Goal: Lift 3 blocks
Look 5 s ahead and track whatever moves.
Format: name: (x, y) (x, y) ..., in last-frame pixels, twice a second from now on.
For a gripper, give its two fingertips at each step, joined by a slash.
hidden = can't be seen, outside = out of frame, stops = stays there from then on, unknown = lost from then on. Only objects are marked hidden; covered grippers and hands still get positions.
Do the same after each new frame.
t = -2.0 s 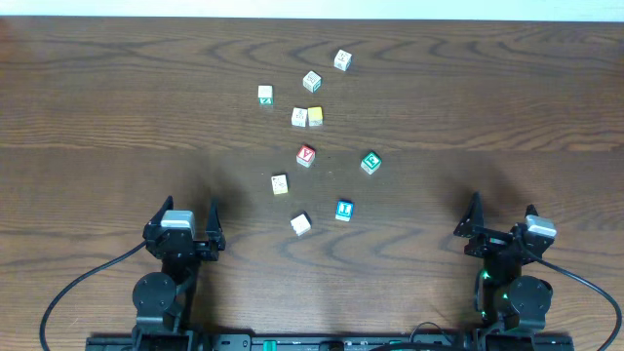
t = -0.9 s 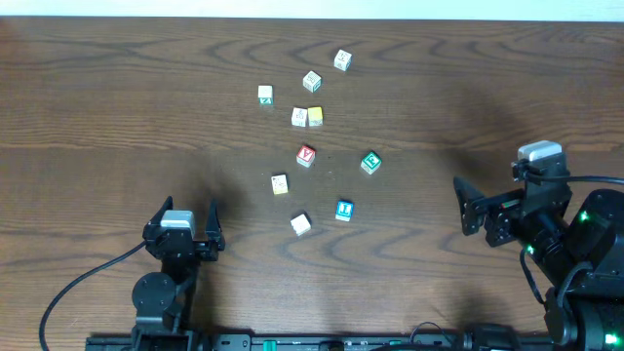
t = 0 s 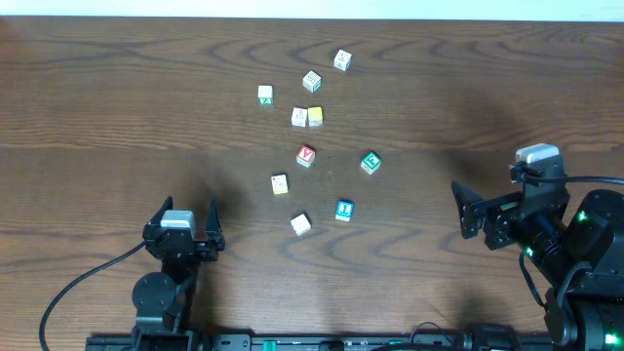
robot's right gripper: (455, 184)/(513, 168) (455, 184)/(513, 168) (455, 184)/(513, 168) (455, 184)/(513, 168) (455, 184)/(513, 169) (449, 189)/(504, 172) (443, 193)/(496, 177) (433, 167)/(478, 165) (385, 198)/(426, 188) (380, 203)/(424, 189) (356, 198)/(395, 179)

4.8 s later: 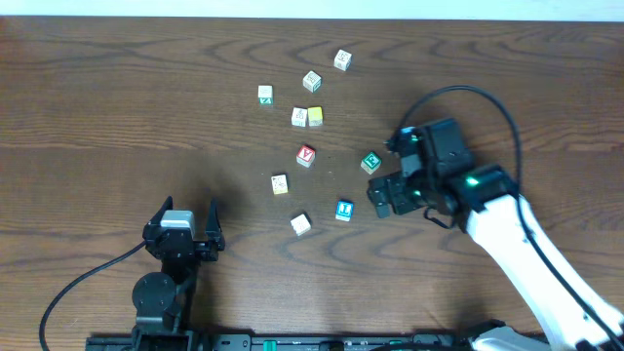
robot's right gripper: (368, 194)/(411, 179) (351, 193)/(386, 170) (349, 176)/(385, 152) (354, 179)/(388, 157) (358, 174)/(383, 158) (363, 164)/(383, 153) (367, 162)/(380, 156) (371, 150)/(383, 146) (415, 170)/(428, 168) (394, 198)/(407, 198) (371, 203)/(381, 203)

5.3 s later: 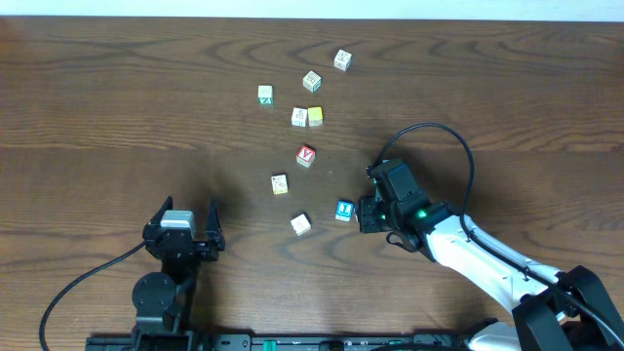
robot's left gripper: (172, 199)/(212, 200) (172, 199)/(212, 200) (172, 199)/(212, 200) (172, 199)/(212, 200) (179, 197)/(217, 199) (199, 164)/(235, 166) (255, 194)/(280, 188) (282, 225)/(310, 234) (273, 211)/(303, 217) (277, 219)/(302, 212) (286, 229)/(309, 216)
robot's right gripper: (358, 210)/(369, 209) (360, 210)/(377, 209) (355, 203)/(375, 202) (366, 182)/(388, 178) (441, 199)/(479, 195) (460, 218)/(496, 216) (464, 216)/(502, 216) (475, 218)/(514, 219) (474, 216)/(512, 220) stops

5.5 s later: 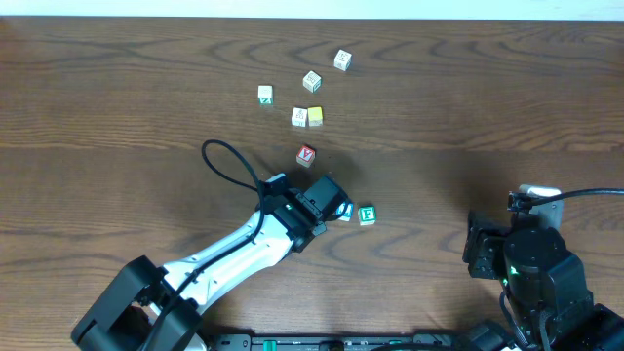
robot's left gripper: (283, 230)/(305, 219) (287, 226)/(309, 215) (289, 227)/(305, 219) (298, 220)/(310, 214) (305, 215)/(319, 213) (316, 206)/(329, 205) (322, 209)/(336, 209) (319, 213)/(339, 213) (311, 213)/(333, 214) (308, 196)/(332, 198) (286, 187)/(288, 187)
robot's right gripper: (472, 214)/(509, 218) (472, 214)/(509, 218) (472, 214)/(509, 218) (472, 214)/(509, 218) (471, 215)/(507, 218) (471, 215)/(506, 218) (471, 215)/(506, 218) (470, 215)/(506, 219) (470, 215)/(506, 218) (464, 219)/(481, 221) (420, 211)/(420, 211)

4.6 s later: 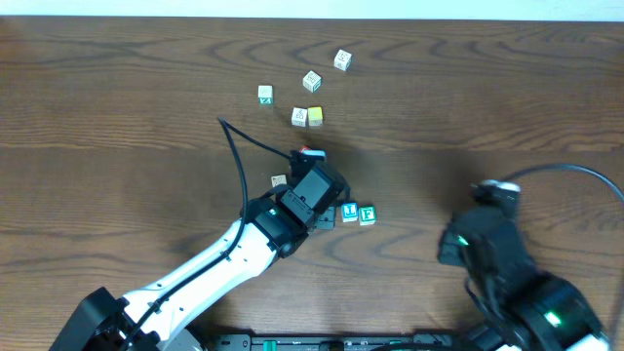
robot's left gripper: (306, 196)/(323, 197) (282, 186)/(284, 186) (225, 148)/(226, 148) (96, 222)/(98, 221) (193, 214)/(194, 213) (260, 211)/(261, 210) (285, 213)/(286, 213) (289, 216)/(291, 216) (288, 212)/(289, 212) (294, 213)/(295, 213) (294, 220)/(295, 220)
robot's right gripper: (453, 215)/(459, 217) (415, 211)/(415, 211) (444, 186)/(444, 186) (510, 203)/(510, 203) (455, 201)/(455, 201) (418, 209)/(418, 209) (402, 206)/(402, 206) (398, 212)/(398, 212) (398, 213)/(398, 213) (389, 214)/(389, 214) (394, 216)/(394, 216)

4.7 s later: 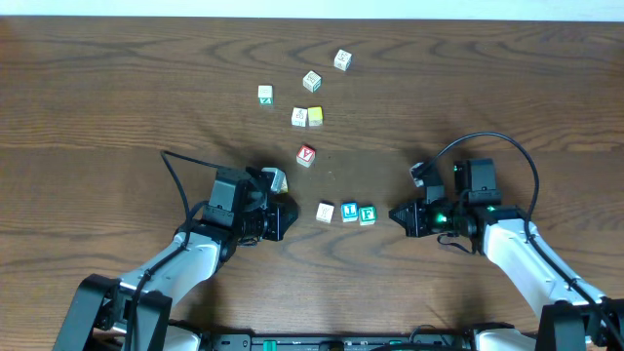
green letter block: (367, 215) (367, 215) (366, 215) (365, 215) (362, 216) (358, 217) (354, 217) (354, 217) (354, 217) (353, 214) (353, 212)
robot's right gripper: (391, 214)/(391, 214) (392, 217)/(392, 217) (376, 218)/(376, 218) (374, 217)/(374, 217) (366, 219)/(366, 219) (366, 217)/(366, 217) (369, 229)/(369, 229) (363, 242)/(363, 242) (357, 234)/(357, 234) (357, 228)/(357, 228) (357, 225)/(357, 225)

